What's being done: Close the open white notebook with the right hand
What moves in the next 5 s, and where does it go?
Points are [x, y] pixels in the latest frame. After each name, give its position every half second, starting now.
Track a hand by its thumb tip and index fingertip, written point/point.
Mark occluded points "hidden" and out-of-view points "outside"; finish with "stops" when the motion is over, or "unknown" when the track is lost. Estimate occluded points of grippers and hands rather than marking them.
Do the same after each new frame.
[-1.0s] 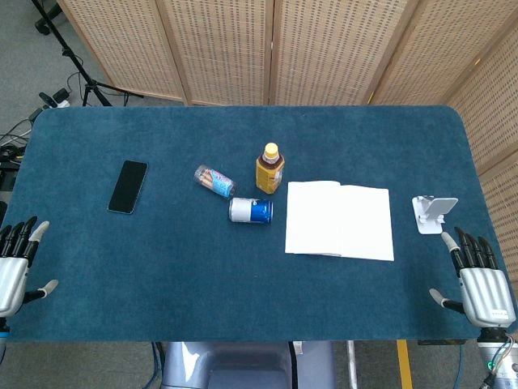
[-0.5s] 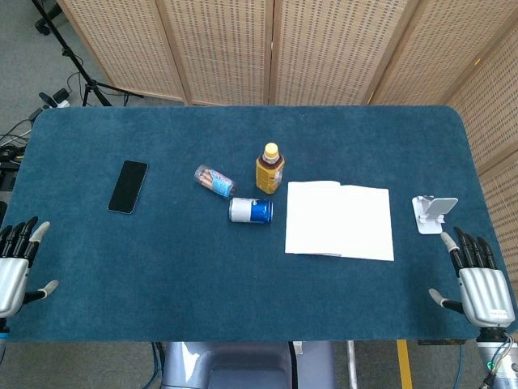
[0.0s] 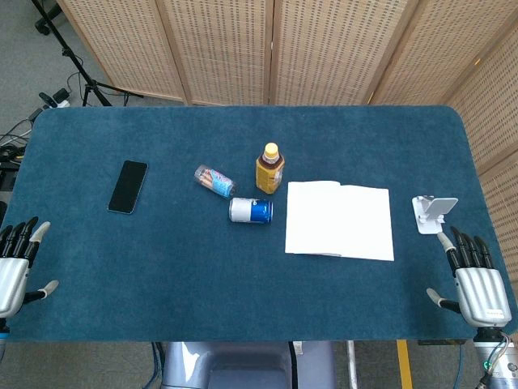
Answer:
left robot hand: [57, 282]/[49, 223] [58, 282]/[50, 223] [60, 282]/[53, 224] [63, 284]/[57, 225] [64, 284]/[60, 226] [67, 285]/[64, 227] [69, 286]/[67, 228] stops
right robot hand: [428, 290]/[439, 233] [399, 286]/[405, 231] [355, 270]/[358, 218] [336, 271]/[334, 220] [324, 270]/[321, 221] [317, 265]/[315, 216] [315, 261]/[313, 212] [316, 257]/[313, 209] [316, 257]/[314, 208] [317, 254]/[316, 207] [322, 245]/[321, 206]

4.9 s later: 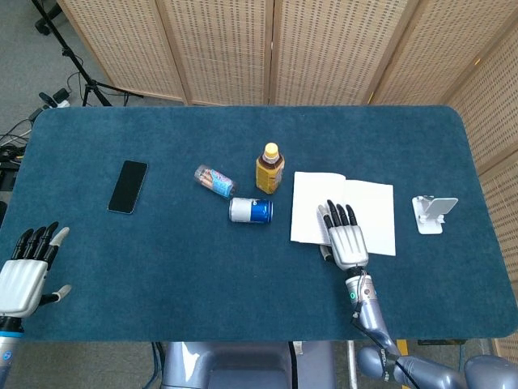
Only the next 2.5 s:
white notebook with yellow spine: [343, 213] [346, 211] [353, 209] [365, 208] [372, 209] [373, 214]
right robot hand: [321, 245]/[320, 206] [327, 244]/[327, 206] [334, 238]/[341, 199] [344, 235]/[355, 195] [361, 234]/[373, 194] [375, 235]/[387, 194]

